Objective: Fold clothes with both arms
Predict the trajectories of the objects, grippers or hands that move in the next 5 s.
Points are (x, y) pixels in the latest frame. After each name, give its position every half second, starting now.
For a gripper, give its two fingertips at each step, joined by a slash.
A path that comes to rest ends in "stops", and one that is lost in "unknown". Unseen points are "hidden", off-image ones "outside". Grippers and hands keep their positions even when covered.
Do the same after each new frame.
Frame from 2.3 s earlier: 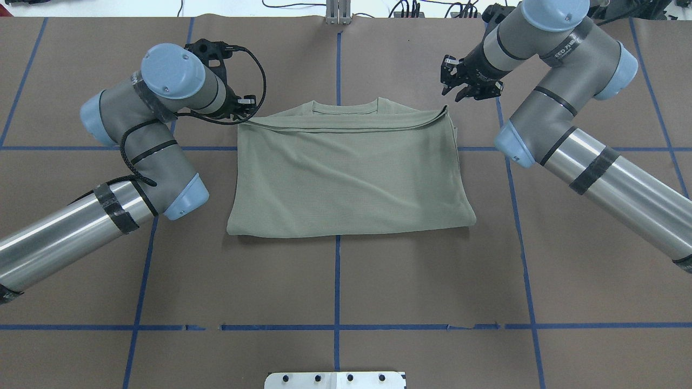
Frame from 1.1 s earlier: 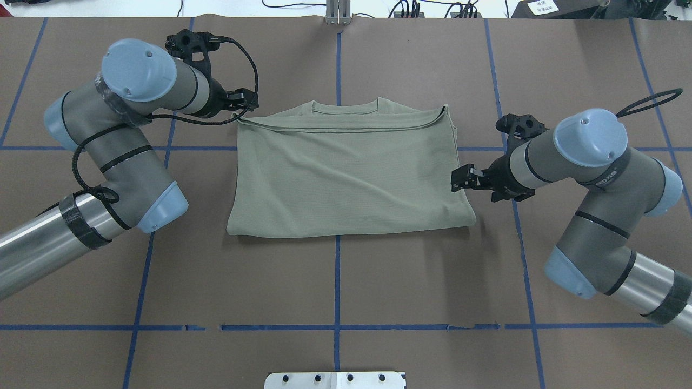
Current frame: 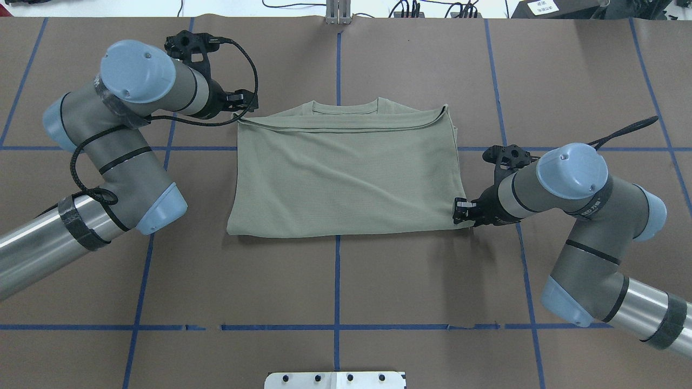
olive green T-shirt: (349, 172) (353, 176) (375, 200) (415, 240) (437, 263) (437, 263) (437, 263) (437, 263) (437, 263) (439, 263) (413, 249)
robot's left gripper: (212, 110)/(251, 107) (213, 109)/(252, 106) (208, 110)/(247, 107) (202, 110)/(242, 107) (213, 121)/(253, 117) (263, 206)/(302, 196) (282, 272)/(321, 256) (280, 274)/(315, 258) (290, 271)/(313, 261) (300, 260)/(302, 259) (281, 214)/(283, 213)
robot's right gripper: (454, 219)/(474, 223) (470, 227)/(471, 227) (491, 287)/(492, 287) (527, 386)/(532, 385) (511, 364)/(547, 360) (497, 254)/(536, 259) (492, 213)/(531, 221) (486, 208)/(525, 216) stops

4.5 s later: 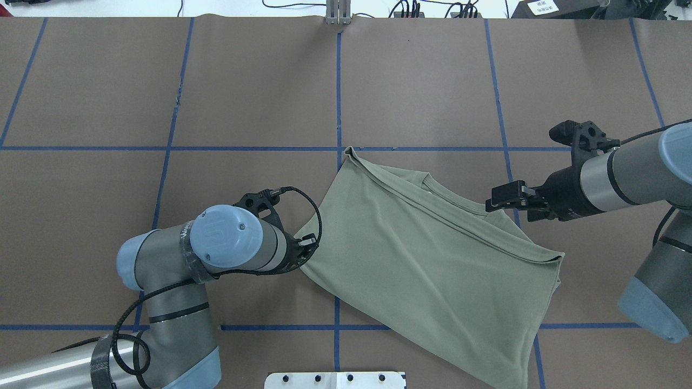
olive green T-shirt: (439, 263) (412, 248) (383, 232) (371, 208) (361, 188) stops
robot's left gripper: (299, 258)/(302, 257) (280, 212)/(282, 211) (269, 169)/(271, 168) (282, 112)/(284, 112) (308, 82)/(310, 81) (300, 70)/(312, 68) (257, 60)/(293, 53) (219, 82)/(255, 77) (198, 100)/(235, 96) stops
robot's right gripper: (487, 207)/(526, 216) (489, 204)/(527, 214) (487, 202)/(525, 211) (486, 202)/(524, 211) (485, 202)/(524, 211) (485, 197)/(523, 205) (458, 198)/(498, 204) (419, 185)/(461, 184) (400, 187)/(441, 182) (391, 194)/(430, 187) (398, 200)/(436, 192)

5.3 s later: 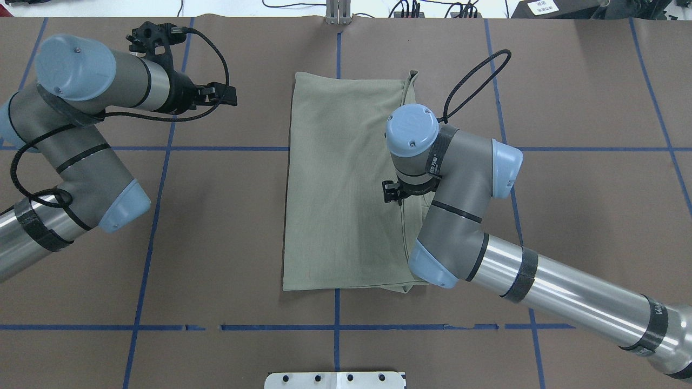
robot's right gripper: (401, 202)/(439, 194) (406, 203)/(444, 194) (404, 201)/(442, 192) (399, 201)/(437, 191) (398, 201)/(436, 192) (402, 198)/(440, 189) (406, 196)/(443, 187) (416, 194)/(454, 185) (426, 193)/(463, 184) (442, 185)/(479, 174) (437, 171)/(476, 161)

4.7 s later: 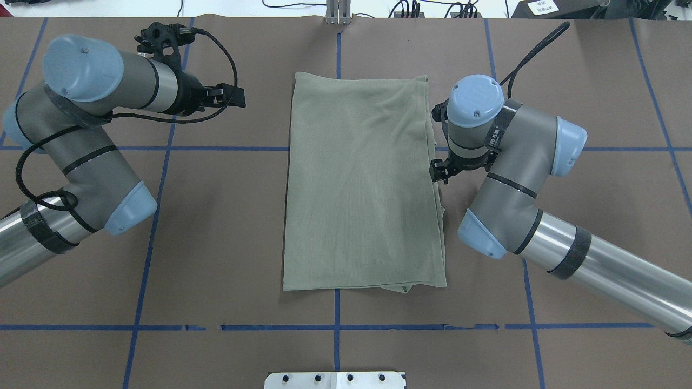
robot's left gripper: (206, 105)/(243, 102) (214, 124)/(251, 119) (251, 212)/(287, 197) (280, 284)/(316, 267) (280, 288)/(315, 271) (282, 285)/(314, 270) (285, 282)/(311, 269) (289, 281)/(310, 271) (301, 277)/(302, 277) (305, 278)/(306, 277) (307, 278)/(308, 277)
robot's right gripper: (446, 181)/(483, 169) (431, 169)/(470, 158) (431, 174)/(473, 169) (433, 182)/(478, 180) (432, 184)/(477, 182) (433, 184)/(477, 182) (433, 184)/(477, 182) (432, 184)/(477, 182) (431, 183)/(476, 182) (412, 206)/(457, 212) (391, 235)/(431, 254)

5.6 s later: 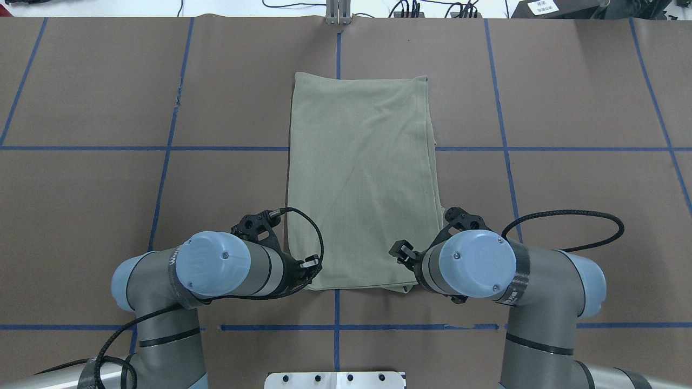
olive green T-shirt: (363, 183) (363, 183) (363, 183) (363, 183) (365, 184) (366, 186) (363, 194) (351, 226) (344, 242) (344, 225) (344, 208)
robot's left gripper: (308, 278)/(309, 277) (309, 277)/(310, 277) (310, 277)/(311, 277) (310, 277)/(311, 276) (310, 278)/(311, 278) (310, 280)/(311, 280) (312, 288)/(313, 288) (299, 333)/(301, 333) (279, 338)/(280, 337) (290, 249)/(291, 248) (293, 181)/(294, 181)
robot's right gripper: (402, 260)/(438, 287) (402, 271)/(436, 297) (401, 272)/(436, 297) (401, 273)/(435, 297) (411, 283)/(421, 289) (403, 276)/(405, 278) (396, 275)/(398, 277) (389, 299)/(391, 300) (389, 305)/(391, 306) (383, 233)/(385, 234) (382, 177)/(384, 178)

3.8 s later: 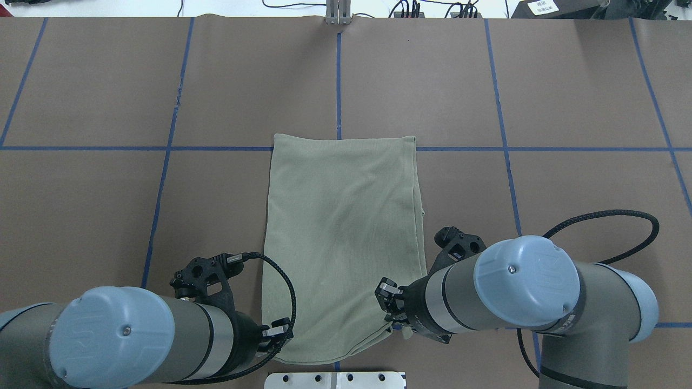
olive green T-shirt: (344, 247) (344, 231) (344, 214) (344, 199) (345, 191) (346, 183) stops
robot's left gripper: (277, 343)/(278, 342) (291, 283)/(292, 282) (290, 198)/(291, 197) (295, 162)/(296, 162) (294, 143)/(295, 143) (267, 106)/(285, 98) (237, 89)/(273, 75) (205, 82)/(242, 74) (194, 82)/(232, 76) (188, 80)/(225, 76) (97, 57)/(136, 62)
robot's right gripper: (390, 315)/(392, 316) (386, 259)/(388, 260) (382, 191)/(383, 192) (381, 159)/(383, 160) (383, 141)/(384, 143) (384, 117)/(398, 127) (386, 97)/(417, 120) (383, 109)/(415, 130) (380, 129)/(412, 149) (386, 124)/(422, 139) (467, 102)/(505, 106)

